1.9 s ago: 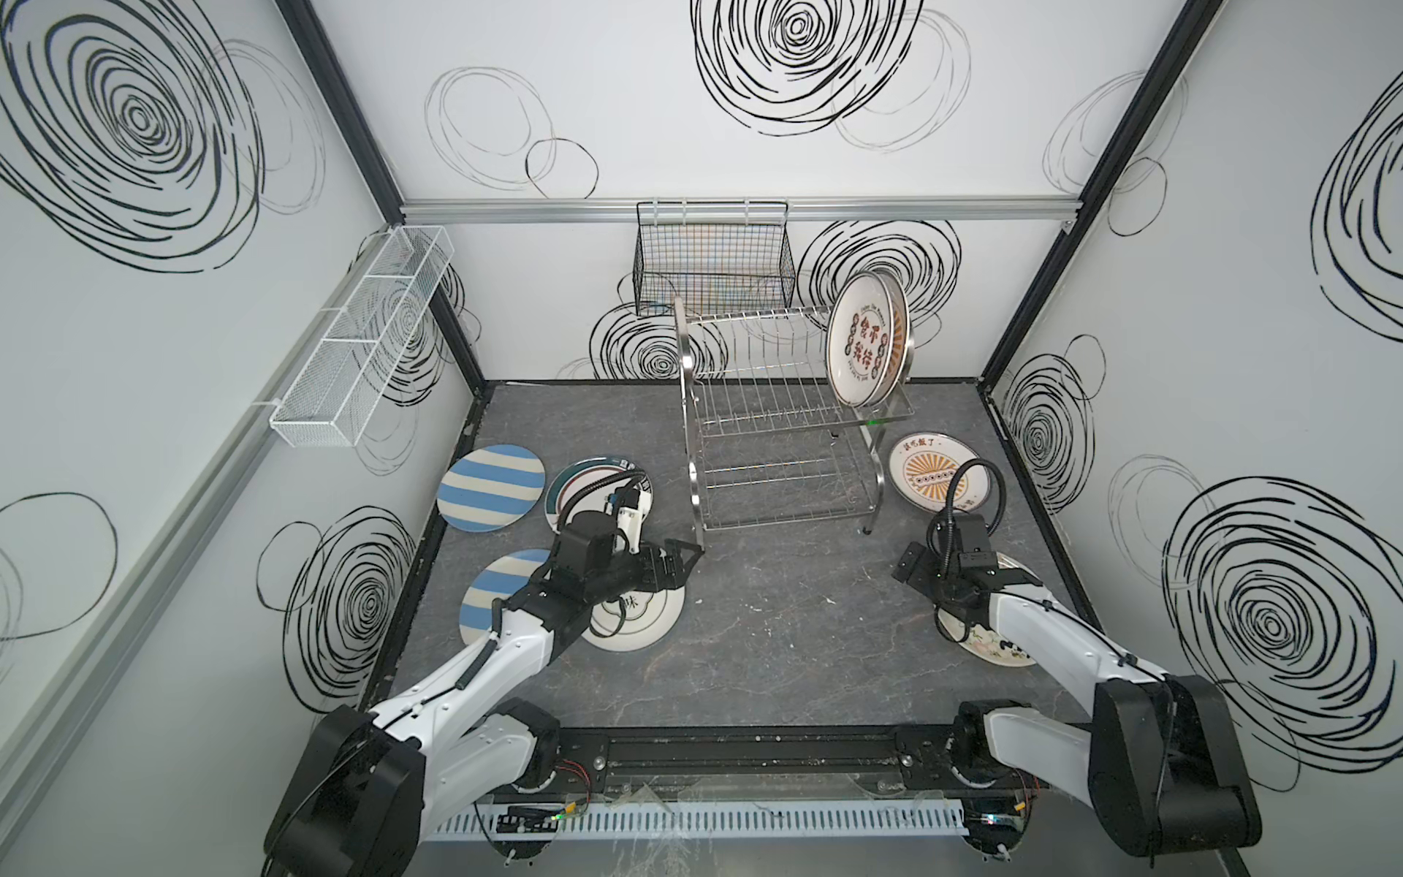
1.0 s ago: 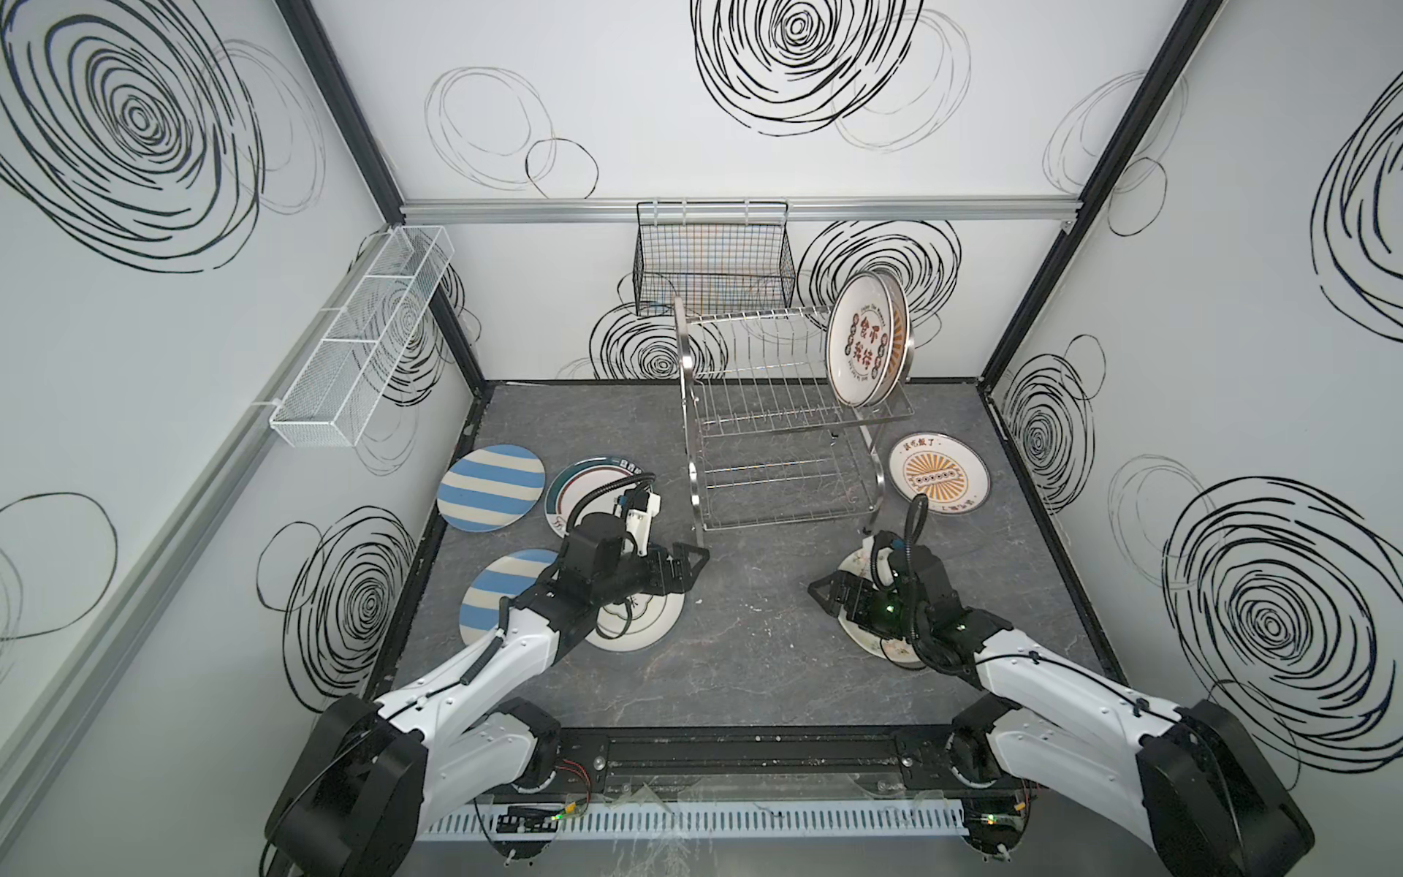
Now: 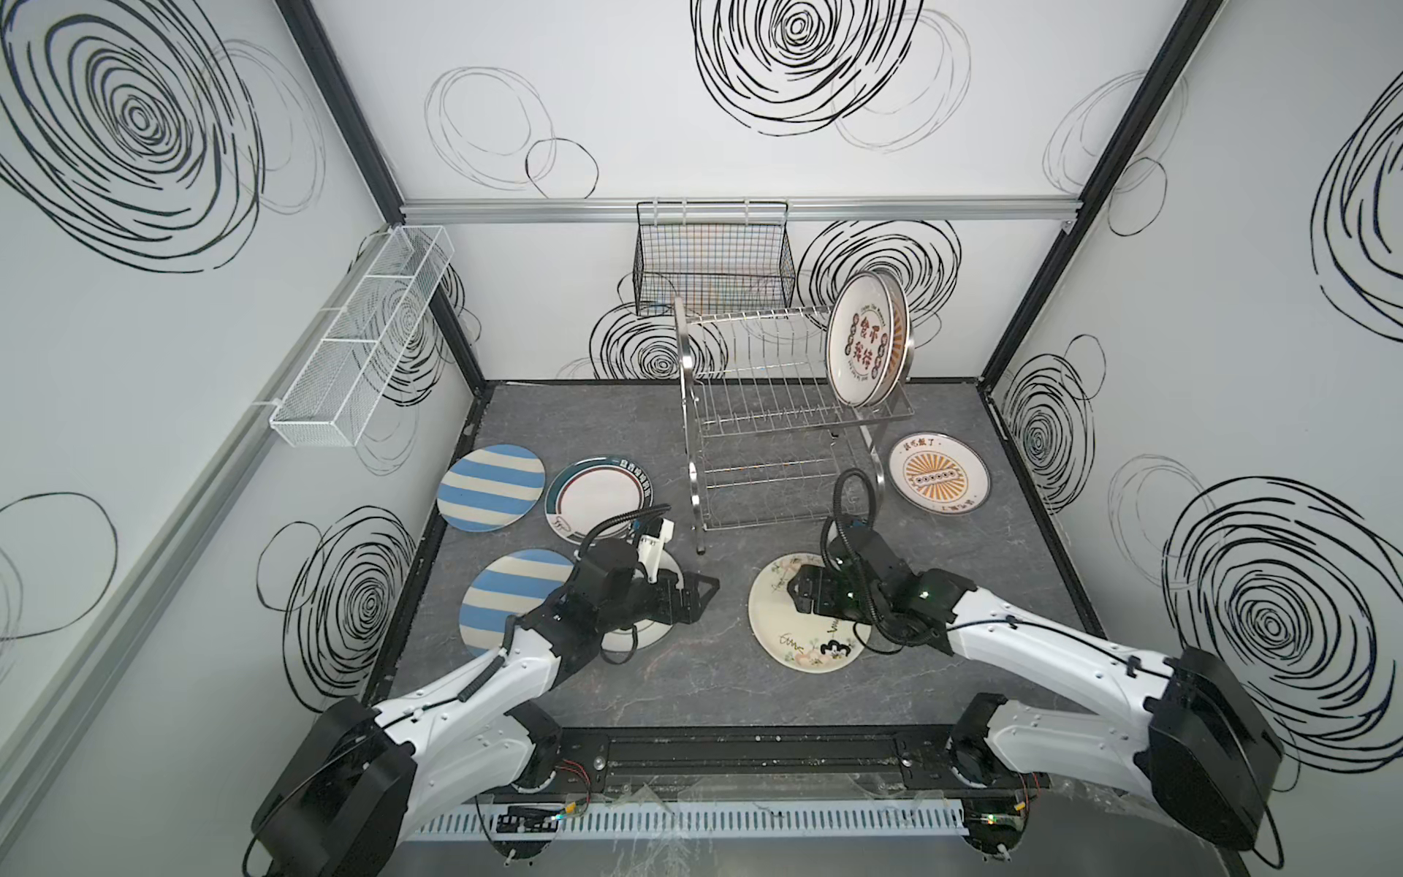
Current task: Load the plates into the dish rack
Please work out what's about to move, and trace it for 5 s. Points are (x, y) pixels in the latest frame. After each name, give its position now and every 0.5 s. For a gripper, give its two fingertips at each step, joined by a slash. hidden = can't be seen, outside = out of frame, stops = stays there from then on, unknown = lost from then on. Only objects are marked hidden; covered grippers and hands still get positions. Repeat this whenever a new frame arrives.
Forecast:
cream floral plate: (807, 612) (807, 612) (807, 612) (807, 612) (807, 612) (805, 610) (809, 608) (815, 593) (814, 565) (792, 521) (785, 444)
robot's left gripper: (683, 577)/(719, 585) (699, 594)/(735, 604) (706, 596)/(742, 606) (710, 597)/(746, 607) (717, 595)/(753, 606) (720, 595)/(755, 607) (721, 597)/(757, 609) (709, 567)/(743, 577) (650, 513)/(687, 520) (627, 498)/(665, 501) (637, 494)/(672, 500)
robot's right gripper: (789, 588)/(832, 596) (845, 610)/(880, 623) (844, 610)/(870, 625) (844, 608)/(863, 620) (849, 608)/(860, 616) (852, 612)/(857, 616) (855, 608)/(857, 610) (866, 595)/(868, 597) (868, 554)/(871, 554) (847, 502)/(849, 501) (841, 417)/(844, 416)

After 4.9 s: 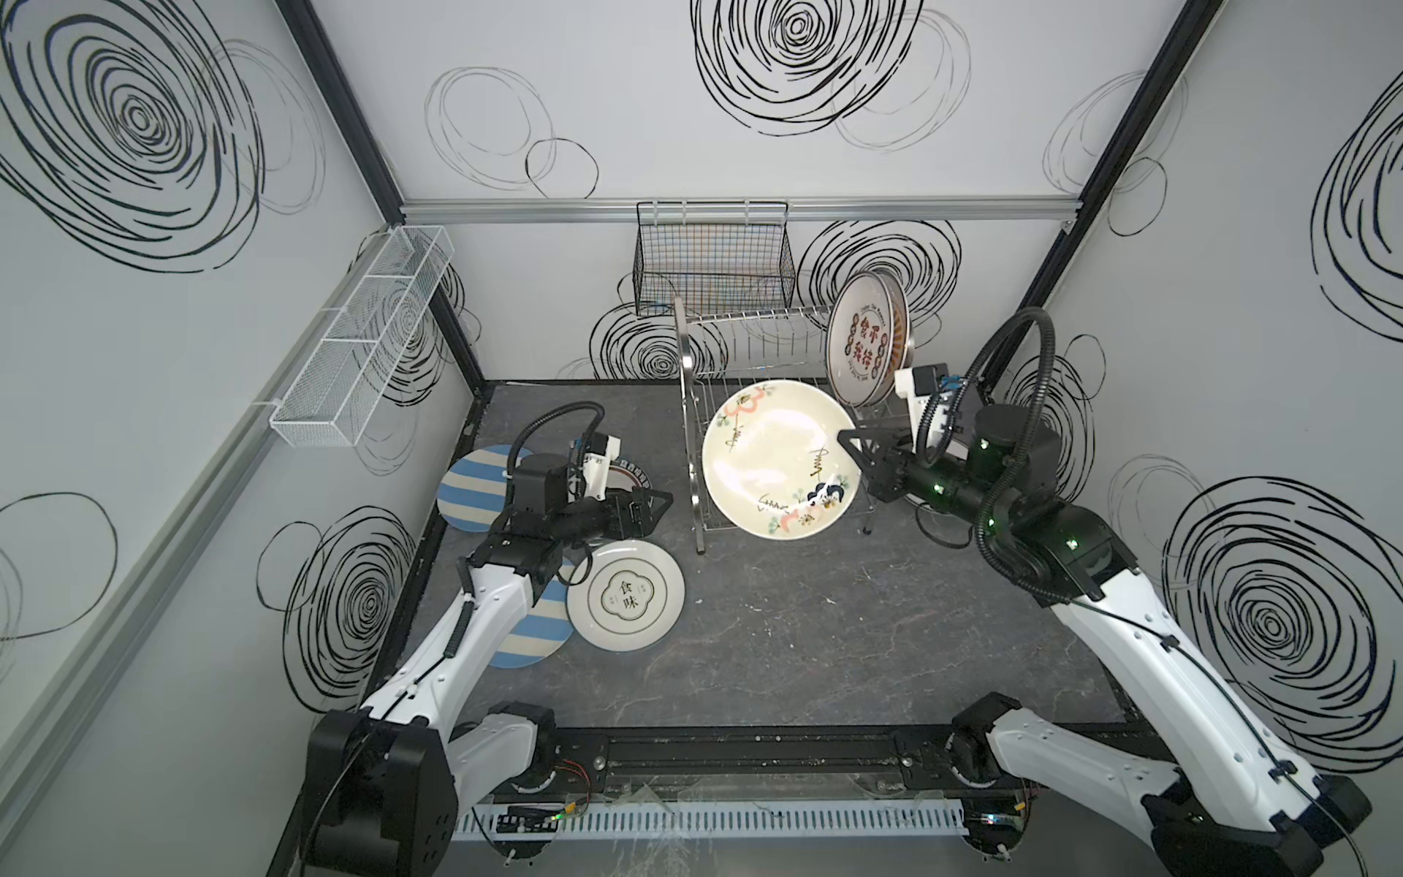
cream floral plate: (780, 458) (812, 354) (809, 320) (846, 320) (846, 331) stops
robot's right gripper: (840, 434)/(844, 434) (867, 298)/(871, 298) (854, 296)/(860, 295) (885, 283)/(891, 283) (867, 290)/(872, 290) (872, 289)/(878, 289) (859, 298)/(864, 298) (857, 302)/(868, 301) (861, 300)/(880, 299) (844, 293)/(878, 291) (854, 270)/(911, 268)

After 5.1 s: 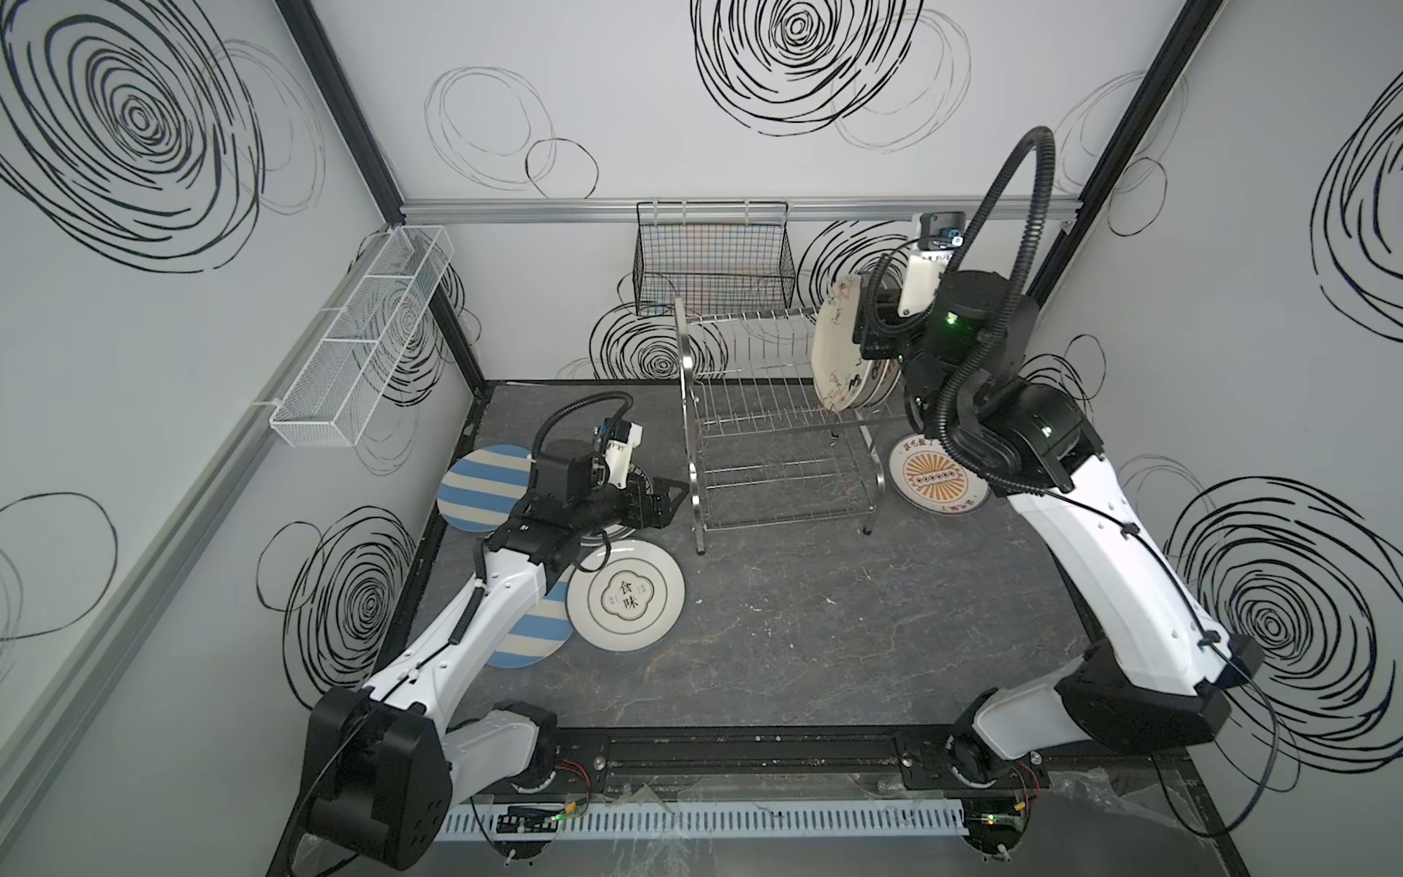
orange sunburst plate: (938, 471) (938, 471) (938, 471) (938, 471) (938, 471) (938, 471) (938, 471) (938, 471) (940, 485) (942, 520) (920, 549)
robot's left gripper: (647, 478)/(686, 488) (642, 472)/(682, 483) (644, 505)/(680, 509) (650, 519)/(683, 520) stops
robot's right gripper: (866, 280)/(923, 277) (923, 405)/(979, 408) (936, 476)/(985, 491) (932, 473)/(979, 499) (928, 447)/(970, 475) (911, 455)/(947, 484) (907, 456)/(942, 485) (904, 467)/(941, 495) (907, 488)/(948, 516) (898, 526)/(940, 553) (868, 552)/(911, 578)

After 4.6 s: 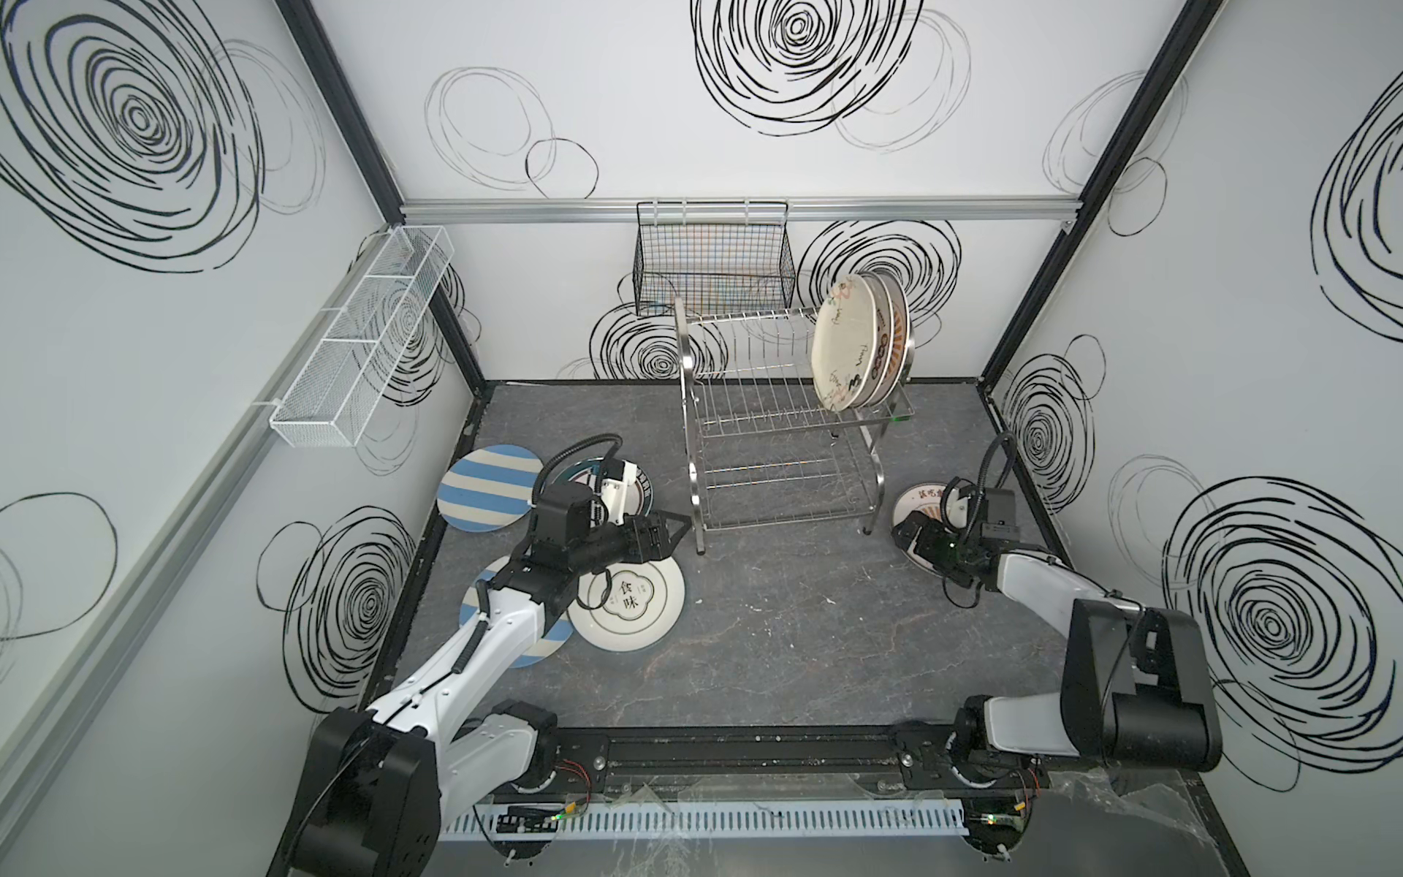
orange sunburst plate: (943, 528) (914, 554) (886, 580) (831, 596) (813, 596) (811, 596) (811, 596) (811, 596) (807, 595) (803, 590) (793, 571)
robot's left gripper: (657, 521)/(690, 523) (658, 521)/(691, 524) (659, 522)/(692, 525) (670, 541)/(703, 545) (676, 559)/(709, 566) (710, 586)/(743, 598) (717, 591)/(751, 603) (719, 585)/(753, 598) (718, 583)/(753, 597) (713, 577)/(750, 591) (675, 524)/(713, 532)
robot's right gripper: (892, 532)/(934, 559) (863, 555)/(905, 580) (820, 572)/(861, 593) (755, 588)/(790, 602) (752, 592)/(787, 601) (833, 596)/(865, 610) (848, 608)/(874, 625) (846, 605)/(863, 617) (849, 604)/(858, 611) (851, 602)/(854, 604) (859, 596)/(862, 598)

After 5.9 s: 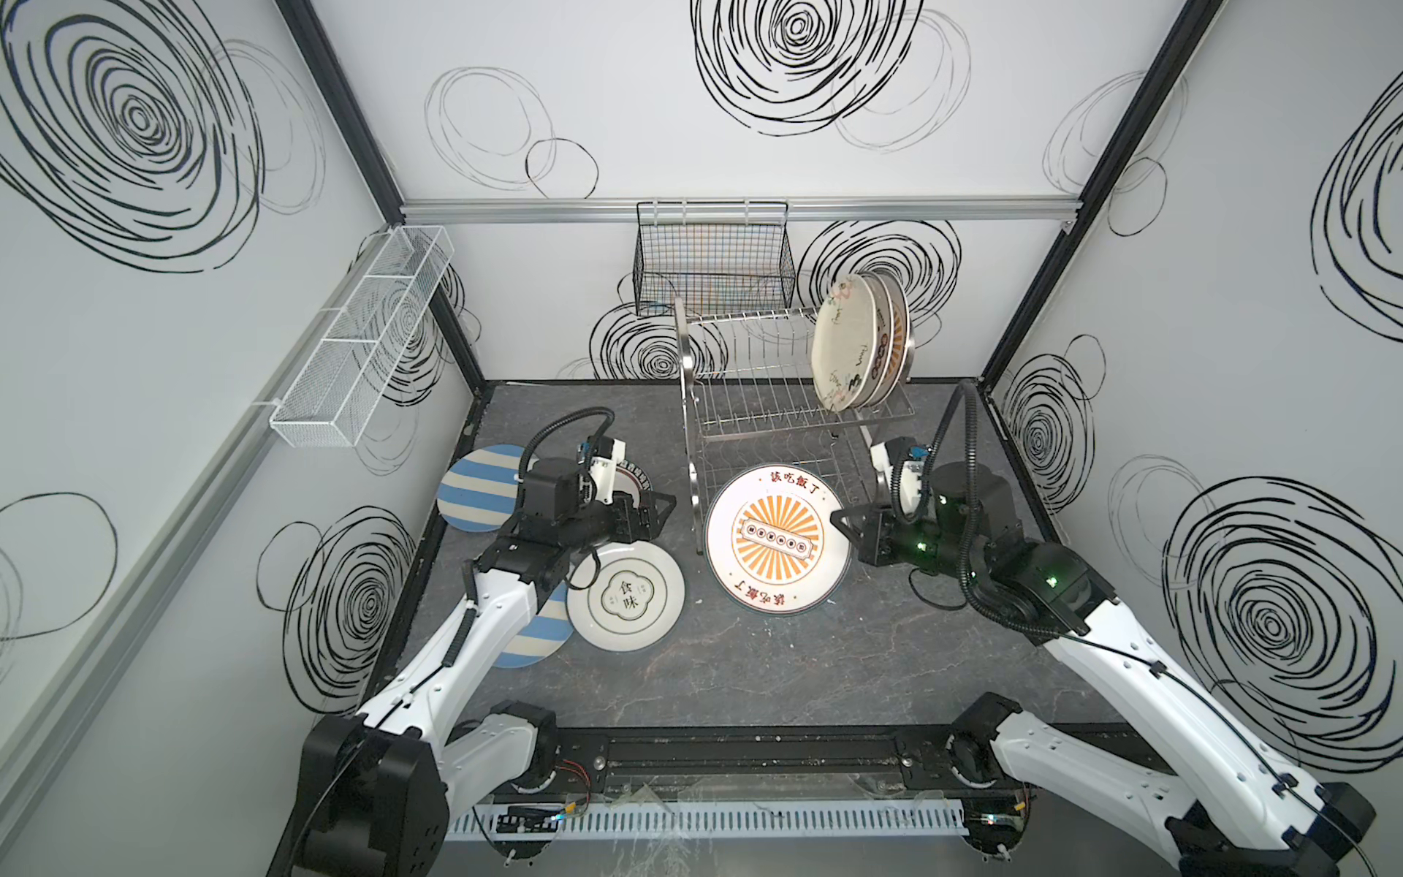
orange sunburst plate: (776, 537) (784, 457) (815, 341) (816, 314) (818, 315) (823, 328) (824, 336) stops
robot's right gripper: (831, 518)/(834, 518) (841, 439)/(844, 438) (872, 324)/(876, 324) (864, 299)/(870, 299) (858, 303)/(864, 302) (858, 307)/(863, 307) (858, 311)/(863, 311) (850, 316)/(855, 316) (838, 318)/(864, 318) (827, 318)/(862, 318) (835, 312)/(881, 311)

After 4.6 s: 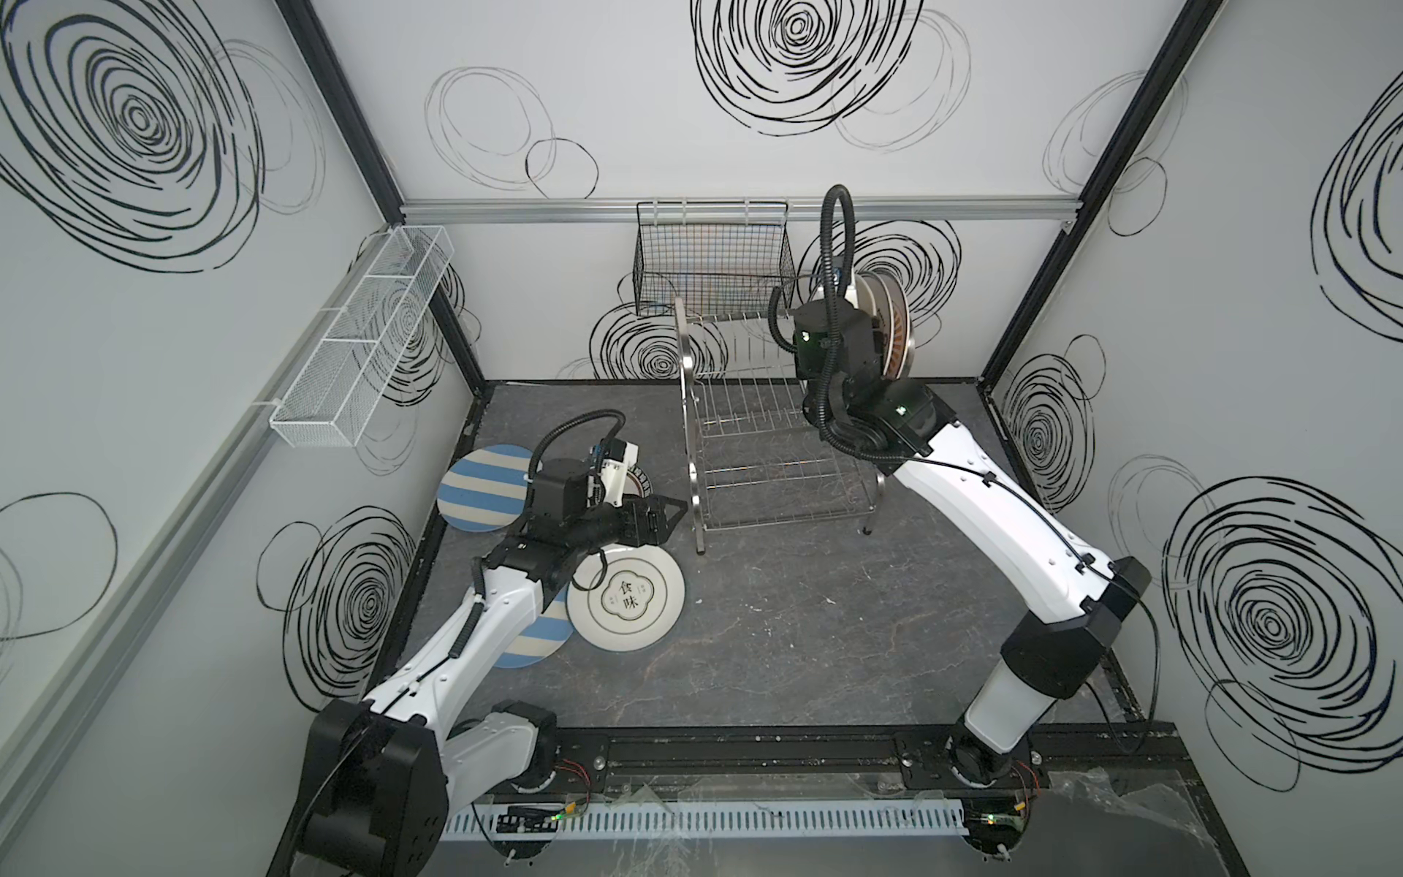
robot's left gripper: (650, 500)/(686, 507) (636, 496)/(675, 501) (615, 501)/(658, 499) (592, 533)/(638, 522) (585, 559)/(630, 544) (577, 570)/(622, 553) (587, 574)/(630, 557) (605, 579)/(648, 567) (585, 551)/(630, 537) stops
robot's right gripper: (829, 317)/(865, 316) (837, 311)/(885, 310) (814, 397)/(860, 384) (772, 503)/(816, 475) (759, 567)/(795, 536) (739, 589)/(771, 561) (735, 588)/(766, 559) (745, 593)/(777, 571) (748, 608)/(780, 593) (742, 616)/(773, 602) (740, 618)/(771, 605)

